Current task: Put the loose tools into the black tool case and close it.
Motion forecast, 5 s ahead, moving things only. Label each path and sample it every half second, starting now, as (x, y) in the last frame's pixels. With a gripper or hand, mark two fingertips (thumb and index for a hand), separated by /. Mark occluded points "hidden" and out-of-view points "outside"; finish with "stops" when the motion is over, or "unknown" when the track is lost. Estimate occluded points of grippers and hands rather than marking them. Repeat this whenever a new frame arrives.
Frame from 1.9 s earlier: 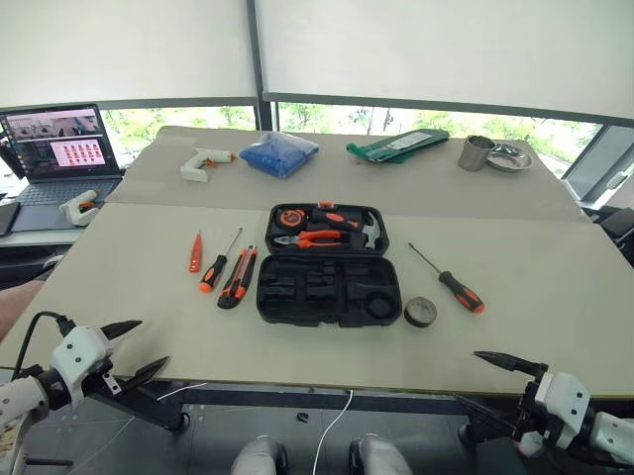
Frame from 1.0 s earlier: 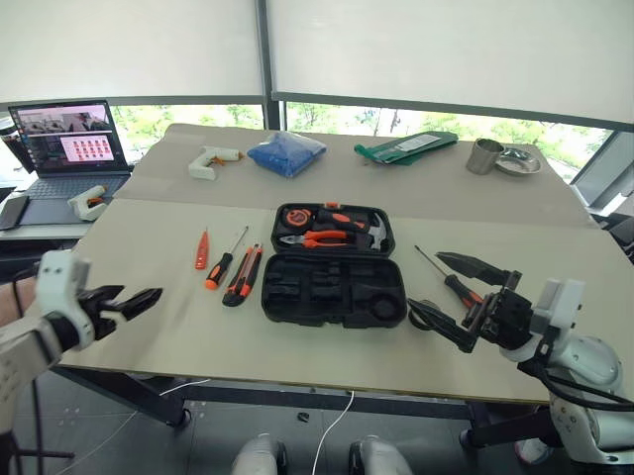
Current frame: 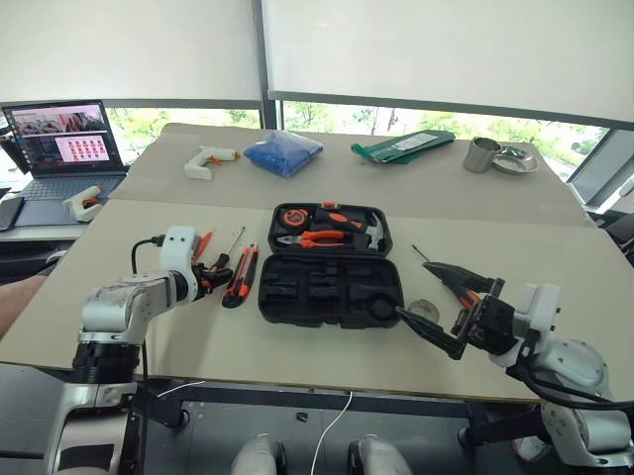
small flathead screwdriver: (223, 260) (258, 261) (292, 262) (324, 263) (322, 264) stops
left gripper: (210, 269)/(233, 271) (243, 266)/(258, 270) (276, 262)/(282, 270) (306, 259)/(306, 269) (313, 257)/(312, 267) (319, 255)/(318, 264) (321, 257)/(320, 264) (323, 261)/(321, 268) (279, 244)/(291, 277) (254, 257)/(266, 300) (274, 266)/(284, 311)
right gripper: (422, 263)/(394, 308) (429, 257)/(400, 300) (436, 250)/(406, 293) (442, 244)/(410, 287) (439, 248)/(408, 290) (437, 251)/(406, 294) (434, 254)/(404, 297) (433, 257)/(403, 296) (525, 312)/(484, 333) (545, 303)/(505, 321) (484, 284)/(458, 300)

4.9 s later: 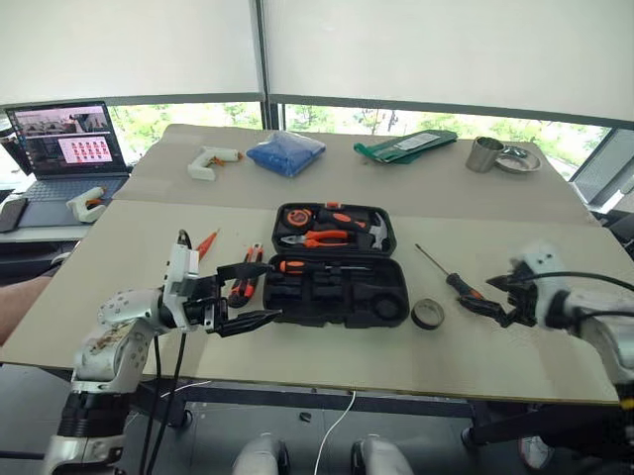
large Phillips screwdriver: (457, 283) (458, 285) (413, 280) (368, 274) (347, 273) (343, 277) (342, 279) (342, 279) (343, 280) (347, 281) (351, 282)
left gripper: (274, 267)/(283, 312) (274, 263)/(284, 308) (260, 265)/(274, 307) (245, 267)/(264, 306) (236, 267)/(257, 305) (233, 268)/(253, 305) (232, 271)/(253, 307) (222, 273)/(246, 306) (153, 300)/(187, 320) (126, 276)/(165, 287) (160, 249)/(190, 256)
right gripper: (485, 281)/(457, 299) (479, 294)/(464, 303) (434, 282)/(424, 293) (389, 270)/(384, 282) (369, 267)/(366, 279) (361, 260)/(358, 272) (345, 266)/(344, 275) (334, 262)/(332, 271) (382, 264)/(367, 290) (417, 252)/(391, 292) (411, 236)/(384, 279)
person's hand: outside outside outside outside outside (36, 284)/(30, 295) (30, 289)/(27, 298) (17, 287)/(20, 295) outside outside outside

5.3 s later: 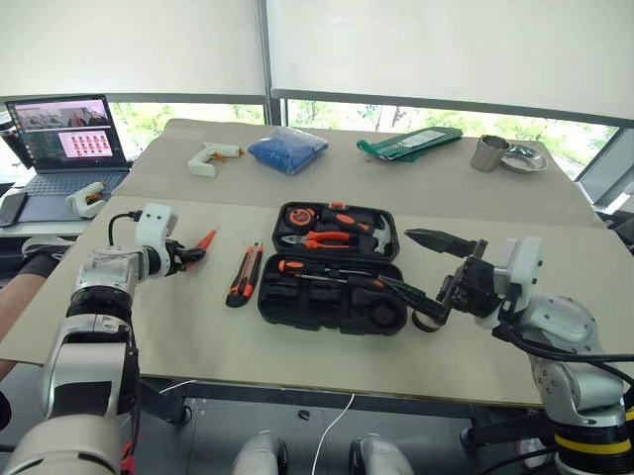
orange voltage tester pen: (199, 248) (234, 258) (275, 273) (301, 282) (301, 282) (303, 283) (305, 284) (307, 283) (306, 285) stops
left gripper: (186, 250)/(206, 253) (225, 258)/(233, 266) (266, 269)/(270, 280) (293, 276)/(294, 288) (294, 276)/(295, 289) (302, 274)/(301, 285) (311, 271)/(309, 278) (309, 280)/(307, 287) (311, 277)/(308, 283) (308, 276)/(305, 282) (149, 265)/(182, 284)
right gripper: (403, 232)/(377, 276) (410, 245)/(385, 288) (418, 260)/(394, 301) (423, 270)/(400, 311) (420, 270)/(396, 310) (419, 270)/(396, 311) (421, 272)/(397, 313) (423, 275)/(399, 315) (421, 276)/(398, 317) (420, 282)/(397, 322) (425, 271)/(401, 314)

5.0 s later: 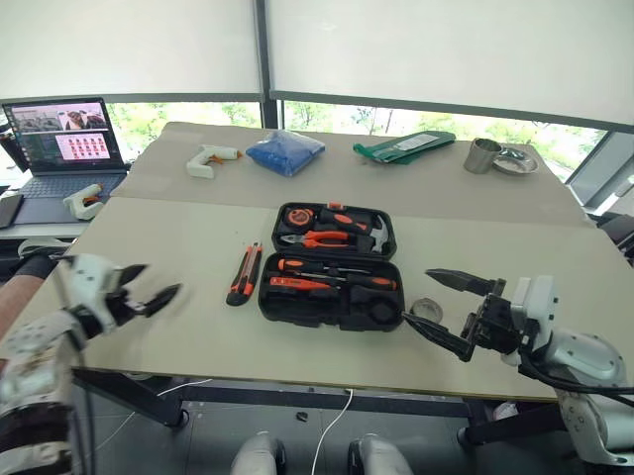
black tool case: (332, 269) (336, 269) (333, 269) (338, 269) (342, 269) (343, 269) stops
small flathead screwdriver: (321, 268) (325, 268) (322, 268) (328, 268) (331, 269) (332, 268) (334, 269) stops
large Phillips screwdriver: (350, 280) (353, 280) (350, 280) (356, 280) (359, 281) stops
orange voltage tester pen: (301, 284) (305, 284) (302, 285) (307, 284) (311, 284) (311, 284) (313, 284) stops
orange and black utility knife: (245, 274) (248, 273) (244, 275) (254, 273) (267, 269) (299, 288) (326, 298) (327, 304) (330, 309) stops
left gripper: (149, 265)/(182, 284) (151, 280)/(186, 289) (225, 278)/(254, 282) (248, 275)/(268, 281) (266, 263)/(274, 282) (301, 277)/(300, 301) (323, 288)/(319, 309) (328, 288)/(323, 313) (342, 270)/(335, 312) (341, 286)/(337, 313) (341, 303)/(338, 314)
right gripper: (425, 271)/(401, 314) (405, 254)/(385, 301) (392, 241)/(373, 291) (395, 246)/(378, 295) (411, 256)/(395, 307) (421, 272)/(410, 325) (419, 289)/(407, 340) (418, 288)/(405, 338) (417, 287)/(404, 337) stops

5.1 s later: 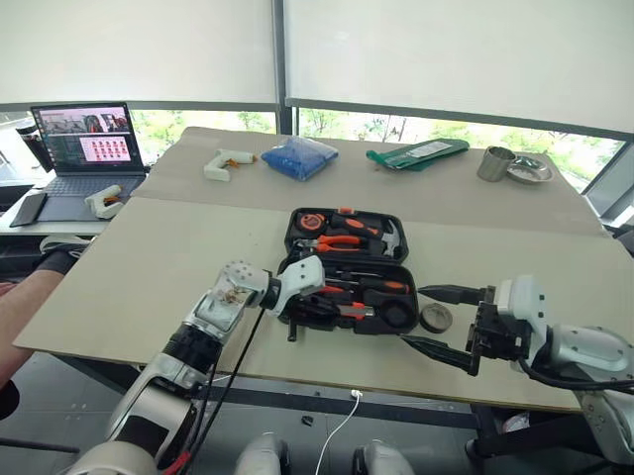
roll of black tape: (436, 318) (437, 319) (440, 322) (440, 322) (437, 320) (431, 316) (430, 303) (430, 288) (407, 290) (398, 311) (393, 311)
left gripper: (341, 306)/(339, 315) (348, 302)/(346, 309) (356, 296)/(354, 302) (348, 286)/(347, 298) (312, 260)/(316, 292) (272, 263)/(277, 308) (275, 272)/(278, 321) (284, 281)/(287, 333) (283, 284)/(286, 336) (269, 278)/(275, 324) (261, 259)/(264, 282)
right gripper: (416, 290)/(399, 335) (416, 292)/(400, 338) (416, 295)/(400, 340) (438, 302)/(417, 342) (500, 331)/(468, 360) (480, 312)/(456, 350) (453, 296)/(438, 325) (432, 287)/(424, 302) (404, 292)/(399, 304) (403, 298)/(400, 321) (415, 270)/(413, 292)

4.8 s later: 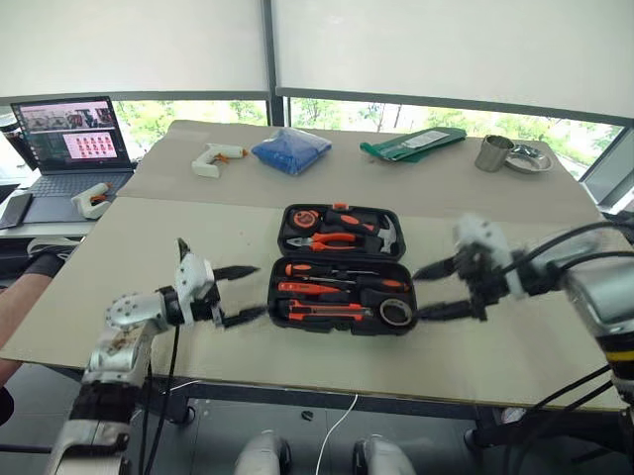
black tool case: (342, 272) (337, 272) (342, 285) (351, 307) (350, 306) (350, 306) (351, 294) (351, 284) (349, 303) (348, 307) (343, 295)
small flathead screwdriver: (330, 271) (325, 272) (329, 284) (337, 305) (336, 305) (336, 305) (336, 298) (334, 288) (330, 289) hidden hidden
large Phillips screwdriver: (360, 282) (355, 283) (360, 298) (368, 320) (368, 320) (368, 320) (368, 311) (366, 300) (361, 302) hidden hidden
orange voltage tester pen: (310, 289) (306, 290) (309, 303) (315, 324) (313, 324) (313, 324) (315, 317) (315, 307) (310, 307) hidden hidden
orange and black utility knife: (327, 312) (321, 313) (324, 329) (329, 353) (328, 352) (328, 352) (331, 344) (332, 332) (326, 332) hidden hidden
roll of black tape: (395, 312) (391, 314) (397, 332) (408, 362) (406, 360) (406, 360) (408, 349) (406, 333) (399, 336) hidden hidden
left gripper: (260, 268)/(268, 309) (266, 253)/(264, 258) (286, 266)/(284, 272) (293, 276)/(291, 282) (294, 241)/(293, 247) (296, 247)/(295, 253) (290, 248)/(289, 254) (280, 249)/(281, 255) (254, 262)/(259, 268) (238, 263)/(242, 270) (253, 271)/(254, 278)
right gripper: (412, 277)/(414, 315) (413, 264)/(409, 272) (401, 277)/(400, 284) (413, 293)/(412, 300) (406, 264)/(406, 270) (408, 265)/(409, 271) (415, 260)/(416, 266) (420, 258)/(417, 264) (438, 305)/(431, 311) (443, 342)/(439, 346) (415, 317)/(412, 322)

